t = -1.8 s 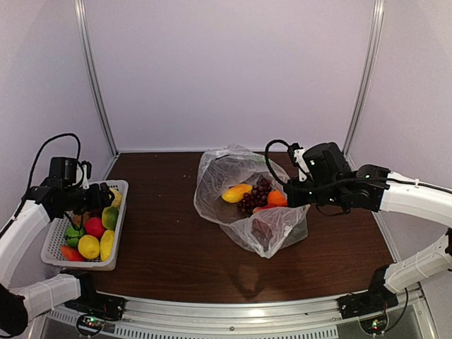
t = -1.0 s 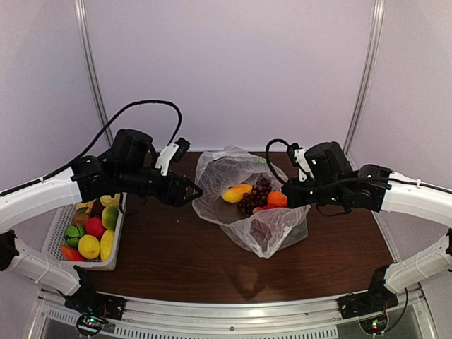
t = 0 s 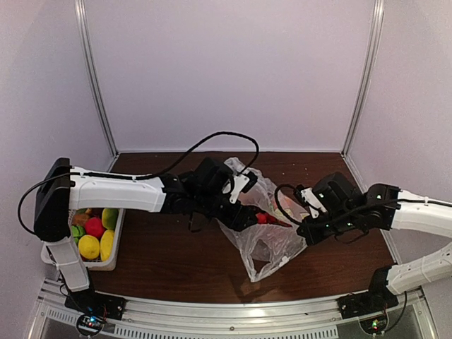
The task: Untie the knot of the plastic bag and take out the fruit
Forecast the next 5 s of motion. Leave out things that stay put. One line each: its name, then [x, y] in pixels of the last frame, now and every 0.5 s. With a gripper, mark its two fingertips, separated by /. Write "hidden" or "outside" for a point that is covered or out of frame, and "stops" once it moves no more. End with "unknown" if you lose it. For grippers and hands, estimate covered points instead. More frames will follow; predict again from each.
translucent plastic bag: [262, 221] [256, 210] [260, 211] [259, 225] [260, 232] [260, 234] [261, 235] [260, 233] stops
red lychee bunch: [270, 224] [266, 225] [265, 225] [267, 229] [274, 237] [278, 237] [281, 238] [280, 234] [276, 229] [271, 227] [266, 223]
dark purple grape bunch: hidden [261, 201] [260, 202] [259, 207] [259, 215] [260, 216] hidden hidden [260, 215] [260, 215] hidden
robot's left gripper: [243, 212]/[257, 221] [242, 210]/[256, 218] [236, 209]/[252, 217] [237, 208]/[253, 216] [254, 218]/[268, 227] [269, 229]/[284, 244] [278, 227]/[292, 240] [283, 231]/[286, 234] [275, 230]/[275, 231] [270, 224]/[270, 224] [266, 210]/[266, 210]
robot's right gripper: [298, 232]/[298, 232] [280, 213]/[294, 204] [254, 225]/[274, 210] [270, 248]/[270, 248] [282, 266]/[282, 266] [279, 263]/[279, 263] [278, 262]/[278, 262] [279, 261]/[279, 261] [282, 253]/[282, 253] stops

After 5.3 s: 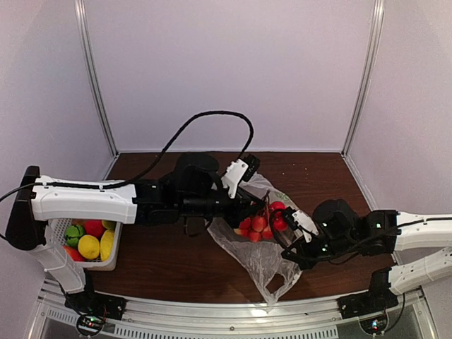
red lychee bunch: [262, 220] [256, 200] [229, 167] [153, 150] [107, 171] [83, 186] [79, 200] [78, 210] stops
robot's left gripper: [262, 203]/[262, 203] [252, 178]/[252, 178] [220, 142]/[220, 142] [148, 129]/[148, 129] [100, 155]/[100, 155] [70, 176]/[70, 176] [68, 189]/[68, 189] [70, 195]/[70, 194] [61, 196]/[78, 190] [70, 185]/[93, 179] [121, 174]/[141, 173]

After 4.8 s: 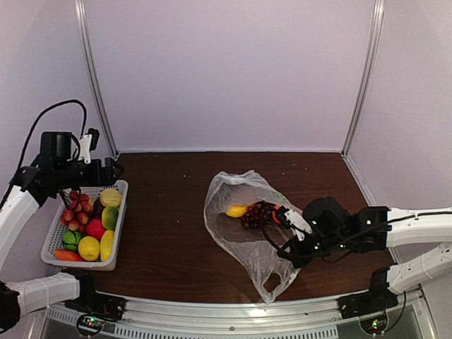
translucent plastic bag: [254, 232] [258, 232] [260, 231] [262, 230] [259, 230] [257, 230] [259, 230] [261, 229] stops
robot's left gripper: [102, 171]/[123, 169] [162, 185]/[178, 184] [189, 209]/[206, 209] [201, 222]/[211, 223] [207, 222]/[207, 222] [195, 207]/[211, 210] [229, 207]/[241, 215] [253, 213]/[262, 220] [254, 205]/[267, 214] [261, 206]/[271, 213] [263, 210]/[263, 210]
robot's right gripper: [278, 254]/[278, 254] [271, 251]/[287, 240] [284, 204]/[306, 194] [298, 209]/[314, 204] [297, 212]/[297, 212] [288, 217]/[288, 217] [285, 215]/[285, 215] [287, 213]/[287, 213] [284, 213]/[284, 213] [279, 213]/[279, 213] [280, 216]/[280, 216]

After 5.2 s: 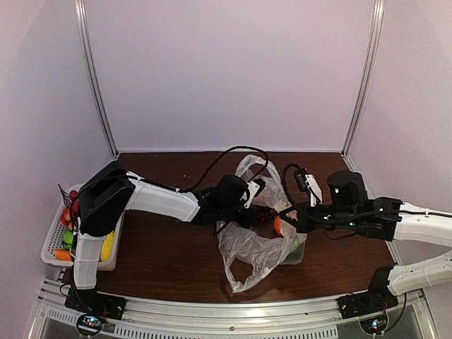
translucent plastic bag: [262, 225] [261, 224] [261, 224] [260, 223] [261, 225] [261, 225] [259, 224] [260, 224] [257, 225] [254, 226] [252, 226]
dark purple grape bunch: [261, 215] [261, 215] [261, 215] [261, 216] hidden hidden [251, 218] [251, 220] [246, 228] [240, 223] [249, 213]
yellow mango: hidden [250, 196] hidden hidden hidden hidden hidden [242, 218] hidden hidden hidden
orange: [283, 225] [283, 225] [282, 226] [281, 228] [283, 227] [281, 227] [277, 227] [276, 227] [279, 229] [271, 232] [270, 233]
robot's left gripper: [256, 211]/[256, 211] [249, 204]/[249, 204] [260, 213]/[266, 218] [263, 205]/[277, 217] [269, 192]/[287, 208] [268, 201]/[273, 205] [261, 204]/[263, 205] [265, 208]/[267, 210] [253, 224]/[255, 226] [241, 212]/[243, 215] [251, 198]/[253, 200]
robot's right gripper: [281, 214]/[281, 214] [283, 214]/[283, 214] [283, 212]/[283, 212] [277, 215]/[277, 215] [274, 225]/[274, 225] [277, 223]/[277, 223] [288, 217]/[288, 217] [289, 214]/[289, 214] [301, 206]/[301, 206] [297, 210]/[297, 210] [294, 215]/[294, 215]

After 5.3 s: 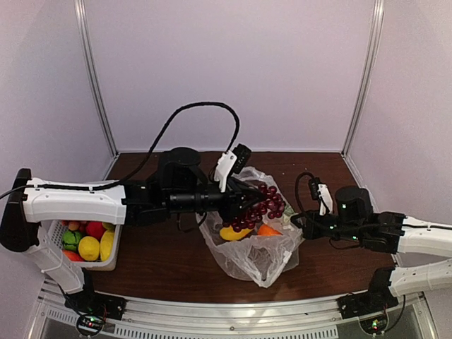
dark purple grape bunch: [254, 208] [254, 198] [221, 181] [154, 173] [104, 186] [86, 188] [84, 197] [87, 202] [90, 203] stops
robot's left gripper: [260, 193]/[262, 195] [265, 185]/[266, 187] [226, 153]/[228, 154] [157, 158]/[159, 158] [101, 168]/[103, 167] [85, 172]/[87, 171] [85, 185]/[87, 184] [87, 192]/[91, 190] [80, 197]/[95, 190] [72, 188]/[95, 179] [139, 170]/[161, 175]
robot's right gripper: [292, 219]/[292, 219] [288, 217]/[288, 217] [290, 216]/[290, 216] [289, 217]/[289, 217] [289, 217]/[289, 217] [291, 215]/[291, 215] [292, 215]/[292, 215] [293, 216]/[293, 216] [294, 215]/[294, 215] [294, 215]/[294, 215] [293, 209]/[293, 209]

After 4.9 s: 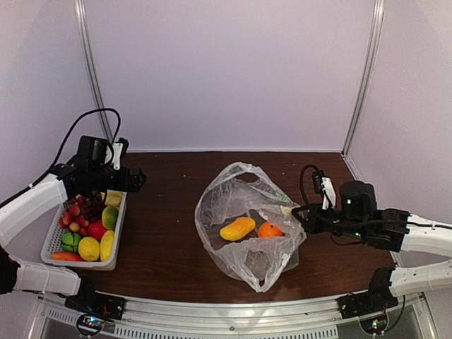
translucent plastic bag: [250, 227] [249, 223] [248, 222] [247, 220] [243, 216] [242, 218] [242, 219] [241, 222] [240, 226] [239, 229] [239, 231]
yellow mango: [237, 229] [237, 229] [237, 229] [236, 229] [227, 234] [226, 234] [225, 235] [225, 235] [225, 235] [225, 235] hidden
orange: [270, 232] [270, 232] [270, 232] [268, 234] [251, 228] [251, 226] [253, 225] hidden hidden hidden [251, 220]
robot's left gripper: [122, 177]/[145, 179] [191, 160]/[201, 169] [214, 184]/[221, 188] [220, 186]/[220, 186] [211, 197]/[211, 197] [201, 196]/[201, 196] [201, 195]/[201, 195] [198, 202]/[198, 202] [196, 206]/[196, 206] [197, 208]/[197, 208] [197, 209]/[197, 209]
robot's right gripper: [293, 212]/[293, 212] [289, 197]/[289, 197] [286, 194]/[286, 194] [282, 167]/[282, 167] [269, 157]/[273, 157] [263, 155]/[283, 149] [223, 214]/[240, 205] [242, 260]/[259, 251] [220, 237]/[246, 230] [215, 230]/[240, 226] [222, 234]/[238, 232]

